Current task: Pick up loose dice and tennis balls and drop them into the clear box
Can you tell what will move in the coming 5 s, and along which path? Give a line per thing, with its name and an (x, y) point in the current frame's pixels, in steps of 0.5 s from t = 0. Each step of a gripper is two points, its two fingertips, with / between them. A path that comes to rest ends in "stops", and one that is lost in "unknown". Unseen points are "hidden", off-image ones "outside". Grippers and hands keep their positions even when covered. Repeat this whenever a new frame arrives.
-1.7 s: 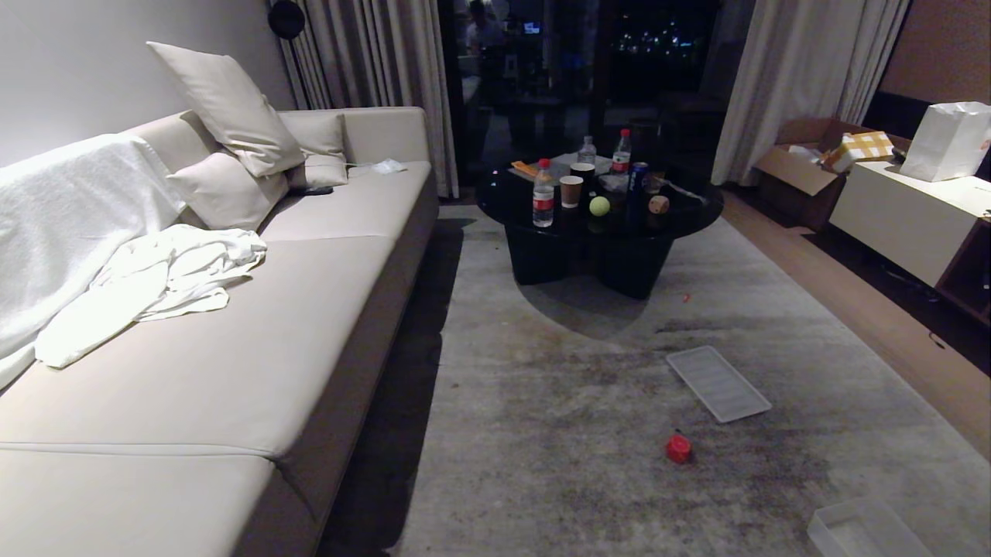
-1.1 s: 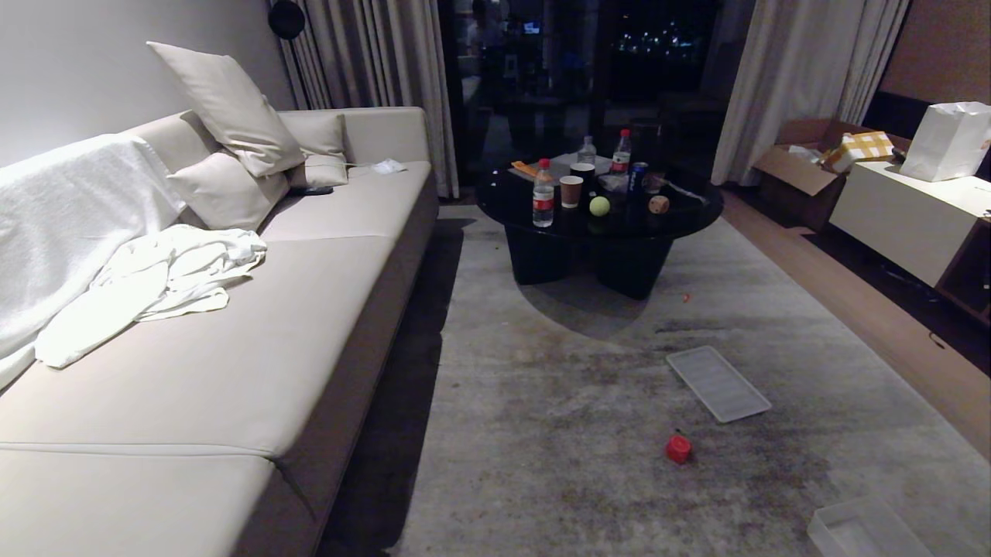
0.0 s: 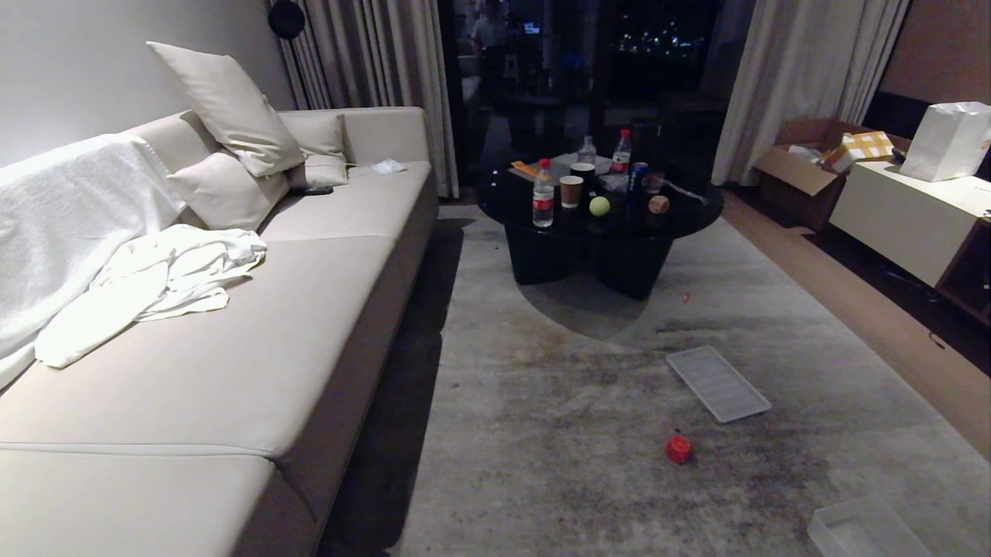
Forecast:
red die: (678, 449) (678, 449) (678, 449) (678, 449) (678, 449) (684, 461) (697, 490) (717, 532) (706, 542) (667, 524) (645, 514)

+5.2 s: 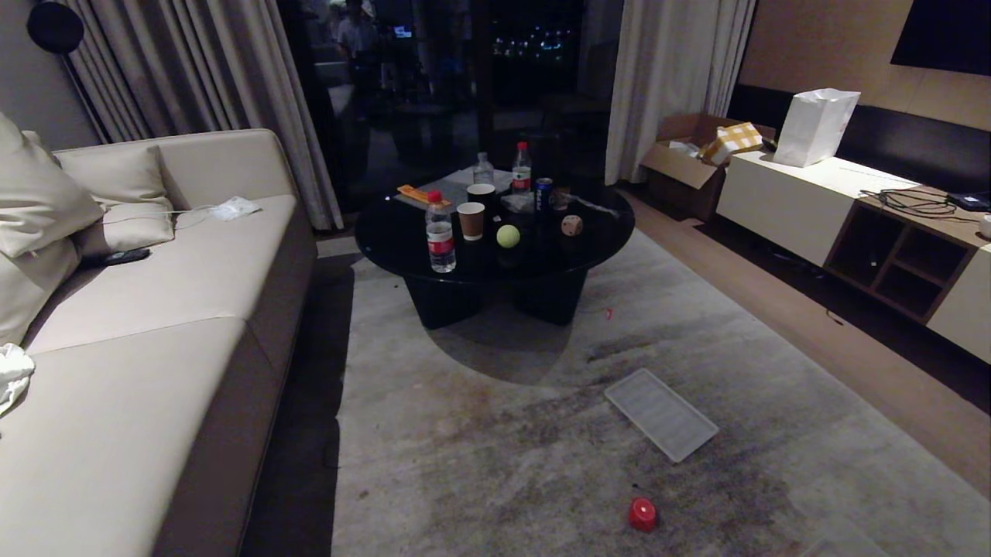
red die: (643, 514) (642, 513) (641, 507) (643, 486) (645, 463) (647, 443) (651, 423) (655, 403) (663, 386) (670, 369) (677, 357)

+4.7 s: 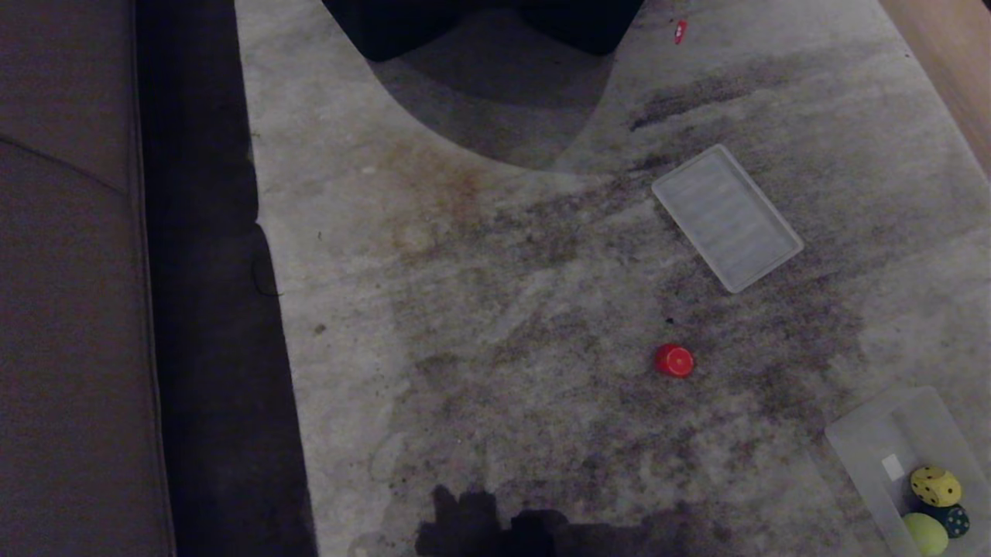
red die: (674, 360) (679, 354) (685, 347) (689, 342) (689, 342) (689, 342) (689, 342) (689, 342) (689, 342) (688, 342) (709, 346)
robot's right gripper: outside outside outside outside (806, 392)/(808, 392) (721, 374)/(731, 376) (700, 388)/(743, 392) (678, 366)/(730, 374) (667, 354)/(721, 367) (671, 349)/(709, 360) (684, 356)/(713, 365)

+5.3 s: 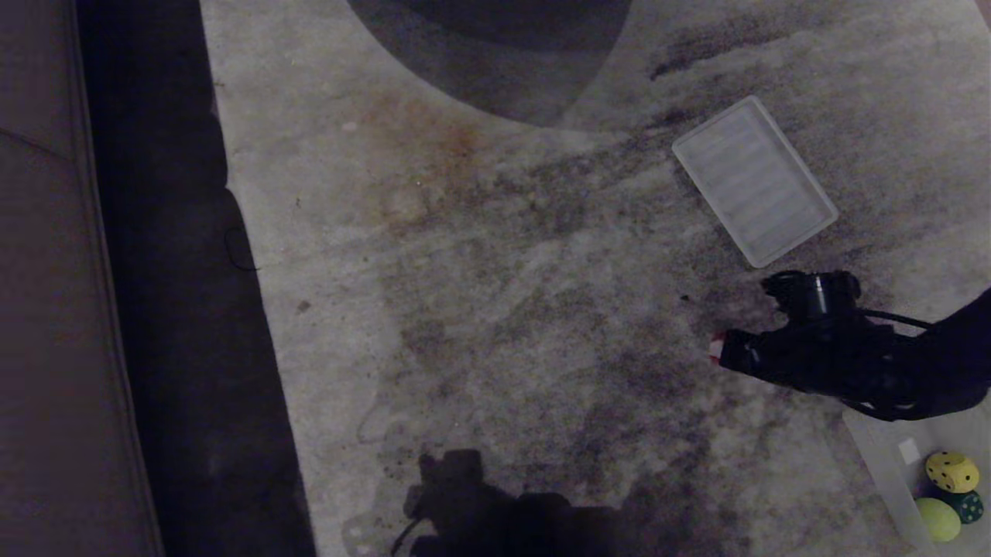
red die: (731, 350) (868, 456) (963, 540) hidden hidden hidden hidden hidden hidden hidden hidden
robot's right gripper: (716, 359)/(747, 367) (838, 428)/(884, 435) outside outside outside stops

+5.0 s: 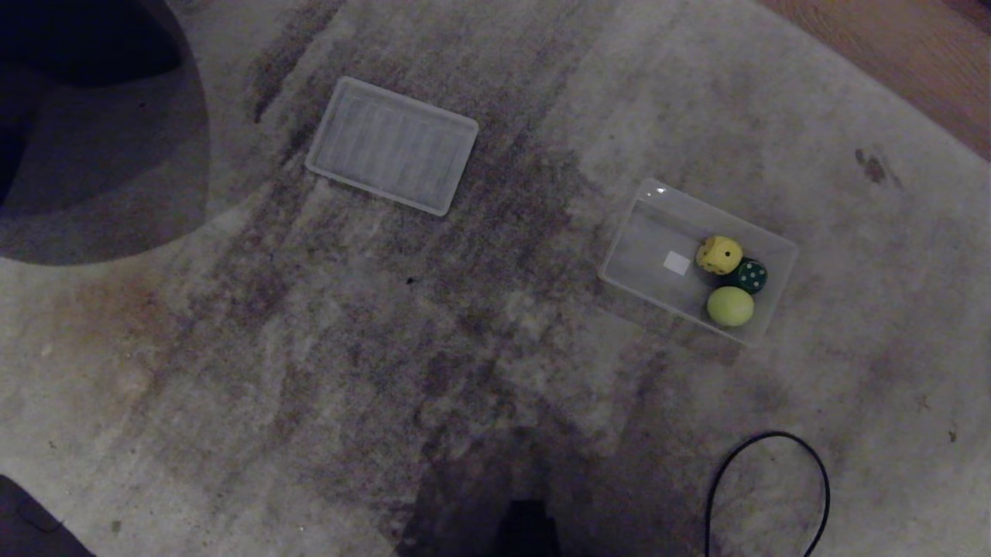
red die: hidden hidden hidden (948, 422) (817, 299) (729, 247) (686, 239) (675, 237) stops
robot's right gripper: outside outside outside (956, 466)/outside (781, 291)/(814, 302) (709, 243)/(732, 256) (688, 254)/(720, 271) (725, 285)/(767, 301) (876, 436)/(878, 436) outside outside

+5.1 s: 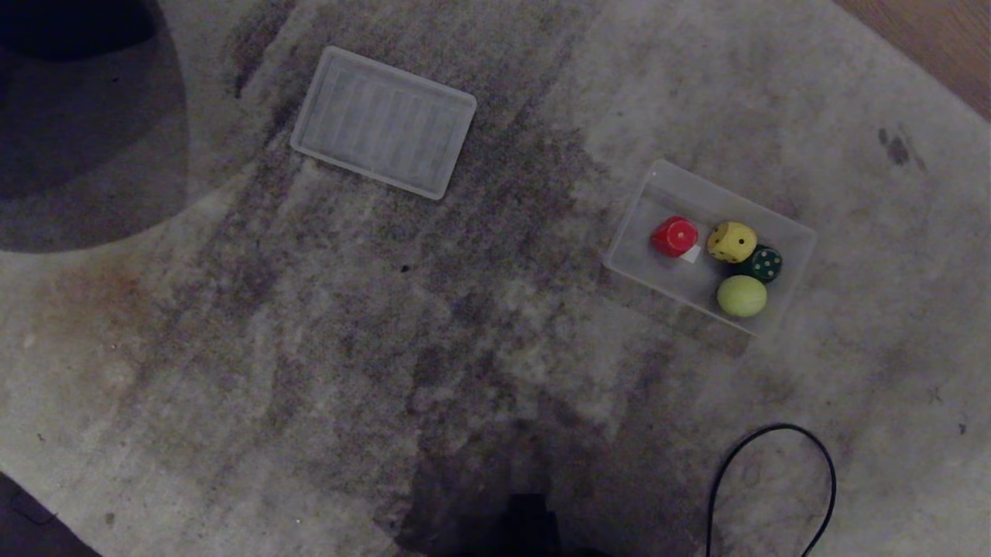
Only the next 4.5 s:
red die: (675, 237) (675, 237) (675, 237) (661, 257) (647, 280) (637, 302) (630, 322) (624, 344) (618, 365) (614, 388)

